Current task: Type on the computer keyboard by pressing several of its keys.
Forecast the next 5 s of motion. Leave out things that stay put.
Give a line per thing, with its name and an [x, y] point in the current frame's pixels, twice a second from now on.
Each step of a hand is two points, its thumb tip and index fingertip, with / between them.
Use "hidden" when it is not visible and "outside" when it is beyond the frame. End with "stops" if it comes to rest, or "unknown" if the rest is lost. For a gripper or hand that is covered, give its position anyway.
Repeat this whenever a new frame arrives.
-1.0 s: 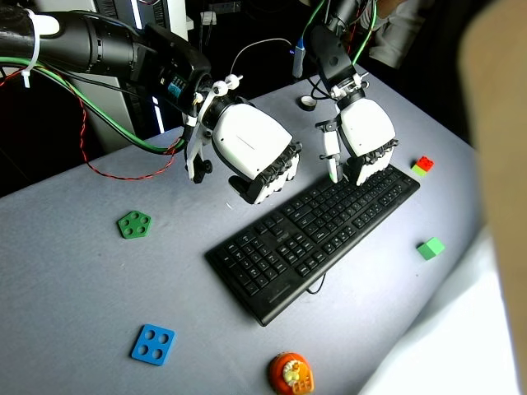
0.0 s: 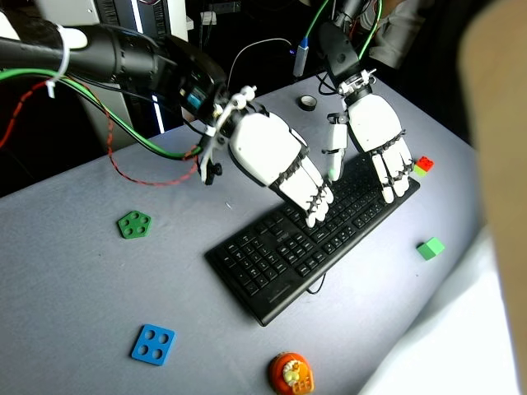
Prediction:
left white robot hand: [298, 174]/[329, 202] [304, 196]/[330, 228] [308, 197]/[326, 232] [310, 197]/[329, 229] [311, 196]/[330, 223] [313, 195]/[332, 221] [308, 191]/[334, 223] [305, 181]/[335, 212] [309, 169]/[340, 192] stops
right white robot hand: [333, 179]/[389, 201] [328, 176]/[377, 199] [333, 173]/[374, 196] [336, 173]/[376, 195] [340, 173]/[377, 193] [343, 172]/[378, 193] [350, 166]/[390, 188] [357, 155]/[404, 175] [361, 146]/[413, 161] [340, 150]/[387, 169] [329, 151]/[376, 169]

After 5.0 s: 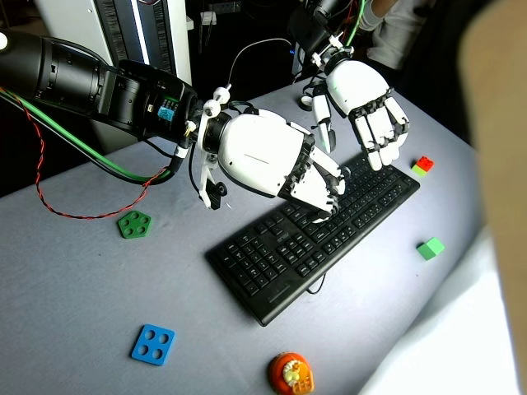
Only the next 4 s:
left white robot hand: [309, 169]/[341, 192] [309, 168]/[341, 191] [309, 168]/[341, 191] [309, 168]/[342, 191] [308, 168]/[341, 191] [306, 168]/[338, 191] [303, 168]/[335, 192] [299, 169]/[324, 192] [291, 173]/[300, 194]
right white robot hand: [329, 151]/[376, 169] [318, 157]/[364, 180] [314, 165]/[358, 192] [318, 173]/[362, 201] [325, 177]/[371, 203] [329, 174]/[381, 197] [334, 172]/[391, 190] [349, 165]/[399, 174] [379, 151]/[403, 144]

